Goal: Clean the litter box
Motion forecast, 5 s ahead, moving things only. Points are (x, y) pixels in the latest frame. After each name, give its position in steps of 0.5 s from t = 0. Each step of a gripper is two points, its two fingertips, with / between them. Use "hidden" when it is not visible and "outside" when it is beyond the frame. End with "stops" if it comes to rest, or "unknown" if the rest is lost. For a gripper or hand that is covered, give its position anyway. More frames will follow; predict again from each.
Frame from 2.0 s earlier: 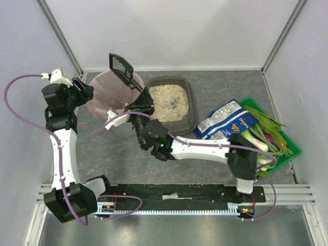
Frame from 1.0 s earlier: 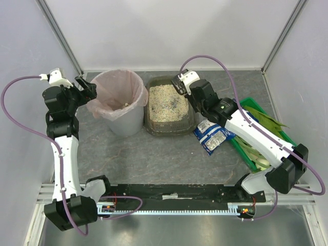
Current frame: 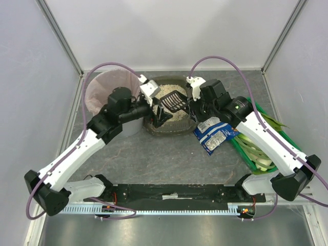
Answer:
black slotted litter scoop: (179, 104) (181, 105) (171, 102) (168, 105) (165, 104) (163, 99) (167, 103) (173, 109) (179, 114) (182, 117) (184, 118)
robot's left gripper: (162, 102)/(172, 115) (172, 105)/(182, 119) (135, 88)/(152, 99) (127, 86)/(145, 95) (127, 87)/(145, 95) (127, 87)/(145, 96) (132, 89)/(148, 98) (155, 100)/(167, 114) (161, 105)/(171, 119) stops
robot's right gripper: (190, 117)/(193, 115) (192, 118)/(196, 116) (180, 111)/(183, 109) (175, 112)/(178, 111) (172, 113)/(176, 112) (169, 111)/(172, 110) (171, 113)/(175, 112) (185, 117)/(189, 115) (191, 127)/(194, 125) (194, 126)/(198, 124) (202, 133)/(206, 131)

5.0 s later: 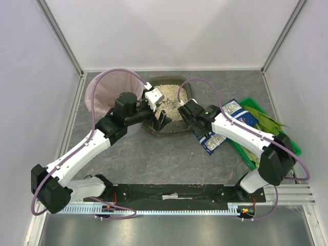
black slotted litter scoop: (184, 118) (202, 102) (219, 86) (221, 85) (221, 86) (221, 87) (221, 87) (221, 87) (219, 88) (218, 90) (219, 92)
dark gray litter box: (170, 106) (170, 106) (170, 106) (170, 106) (170, 106) (171, 107) (171, 110) (172, 113) (170, 115) (169, 118) (169, 121)
robot's left gripper: (160, 106)/(171, 119) (173, 120)/(180, 134) (176, 120)/(181, 135) (176, 124)/(180, 136) (177, 126)/(180, 135) (179, 126)/(182, 136) (180, 128)/(184, 136) (181, 129)/(185, 137) (177, 138)/(181, 146) (179, 143)/(183, 151) (177, 143)/(184, 152)
robot's right gripper: (202, 133)/(206, 131) (214, 111)/(219, 110) (224, 112)/(229, 111) (225, 112)/(230, 111) (224, 113)/(228, 112) (224, 114)/(229, 112) (224, 114)/(229, 112) (223, 114)/(228, 112) (223, 114)/(228, 112) (221, 116)/(225, 115) (221, 120)/(226, 119)

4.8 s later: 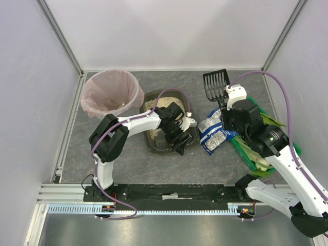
black slotted litter scoop: (218, 91) (220, 94) (212, 102) (187, 118) (178, 121) (179, 120) (183, 114) (185, 112) (186, 112) (190, 109) (191, 110)
robot's left gripper: (176, 146)/(182, 154) (184, 129)/(191, 140) (175, 103)/(185, 115) (163, 99)/(173, 105) (164, 106)/(173, 110) (173, 110)/(173, 110) (177, 107)/(177, 107) (177, 107)/(177, 107) (177, 108)/(177, 108) (175, 110)/(179, 105) (161, 80)/(170, 82)
robot's right gripper: (221, 117)/(225, 116) (223, 121)/(227, 119) (220, 127)/(224, 125) (197, 143)/(200, 141) (192, 141)/(195, 138) (192, 137)/(202, 129) (202, 126)/(215, 114) (199, 125)/(207, 116) (195, 125)/(202, 118) (199, 122)/(203, 118) (208, 119)/(213, 116)

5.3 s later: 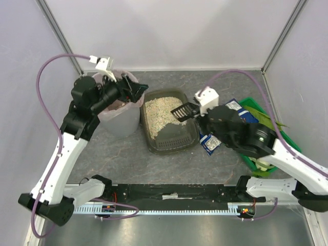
black slotted litter scoop: (189, 112) (169, 117) (164, 125) (160, 126) (154, 121) (153, 115) (152, 109) (153, 108) (152, 106) (152, 102) (152, 102)
dark gray litter box: (170, 121) (170, 121) (170, 121) (169, 120) (167, 119) (166, 118) (165, 116) (165, 116) (165, 115) (165, 111) (165, 109)
robot's left gripper: (135, 82)/(148, 85) (124, 93)/(140, 96) (119, 92)/(136, 95) stops
robot's right gripper: (194, 119)/(199, 116) (171, 115)/(174, 113) (167, 123)/(170, 120) (161, 124)/(164, 122) (158, 119)/(161, 117) (157, 114)/(161, 113) (158, 115)/(162, 114) (160, 120)/(163, 118) (159, 116)/(163, 115) (158, 111)/(161, 110) (158, 111)/(161, 110)

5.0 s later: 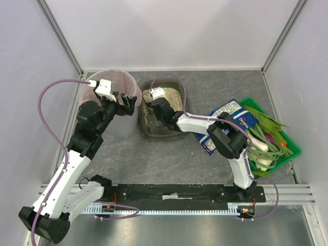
black slotted litter scoop: (152, 101) (153, 103) (156, 107) (166, 106) (169, 106) (168, 105) (167, 106) stops
robot's right gripper: (158, 111)/(161, 110) (161, 112)/(164, 111) (164, 120)/(168, 118) (172, 120)/(176, 118) (176, 118)/(180, 117) (171, 121)/(175, 119) stops

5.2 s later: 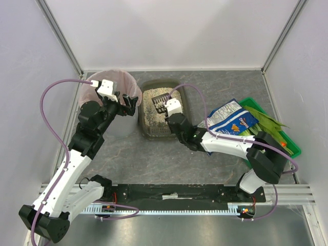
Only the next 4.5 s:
black slotted litter scoop: (163, 106) (167, 106) (166, 106) (164, 106) (161, 90) (134, 70) (123, 74) (120, 80) (115, 82) (123, 79)
beige litter clumps: (161, 105) (164, 105) (163, 105) (162, 105) (158, 91) (126, 70) (117, 77) (116, 81) hidden hidden
robot's left gripper: (120, 92)/(137, 96) (120, 92)/(137, 96) (120, 92)/(137, 96) (119, 92)/(136, 96) (84, 86)/(104, 84) (76, 95)/(96, 90) (72, 94)/(92, 89) stops
robot's right gripper: (171, 119)/(174, 118) (170, 119)/(174, 118) (171, 118)/(174, 117) (170, 120)/(174, 118) (171, 103)/(175, 101) (147, 83)/(150, 79) (134, 86)/(135, 82) (135, 92)/(134, 89) (130, 92)/(128, 91) (134, 91)/(133, 90)

